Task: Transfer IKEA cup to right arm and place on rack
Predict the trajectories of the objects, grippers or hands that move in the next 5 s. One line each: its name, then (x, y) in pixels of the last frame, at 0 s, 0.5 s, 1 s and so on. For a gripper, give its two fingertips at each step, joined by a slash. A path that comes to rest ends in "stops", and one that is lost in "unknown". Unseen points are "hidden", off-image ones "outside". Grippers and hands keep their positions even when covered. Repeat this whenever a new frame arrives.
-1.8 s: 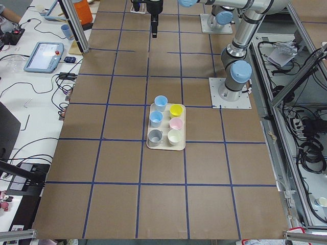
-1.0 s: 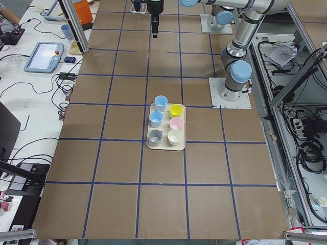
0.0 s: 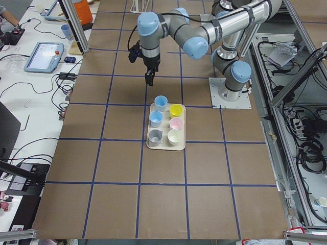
light blue cup: (156, 119) (156, 119) (156, 119) (156, 119) (156, 119) (155, 118) (153, 115) (151, 109) (137, 62) (138, 34) (148, 17)
robot's left gripper: (152, 86)/(156, 72) (150, 120)/(156, 107) (149, 128)/(155, 115) (150, 129)/(156, 117) (153, 129)/(157, 119) (155, 125)/(155, 124) (153, 123)/(153, 123) (144, 105)/(144, 104) (132, 62)/(132, 61) (130, 28)/(130, 27) (145, 13)/(145, 13)
robot's right gripper: outside outside outside outside outside outside/(163, 1) outside outside outside outside outside

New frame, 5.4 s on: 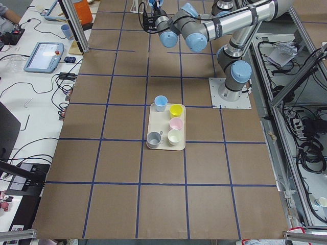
robot's left gripper: (153, 5)/(153, 4) (156, 2)/(156, 1) (156, 1)/(156, 1) (157, 1)/(157, 1) (157, 1)/(157, 1) (157, 1)/(157, 1) (156, 1)/(156, 1) (157, 7)/outside (158, 10)/outside stops

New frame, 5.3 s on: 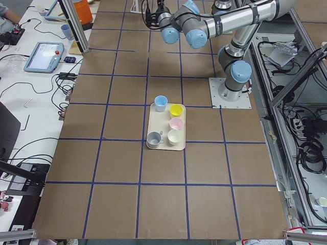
robot's left gripper: (158, 10)/outside (163, 16)/outside (162, 38)/(163, 22) (156, 48)/(159, 35) (157, 44)/(160, 34) (157, 43)/(159, 34) (154, 39)/(156, 29) stops
robot's right gripper: outside outside outside outside/(147, 1) outside outside outside outside outside outside outside

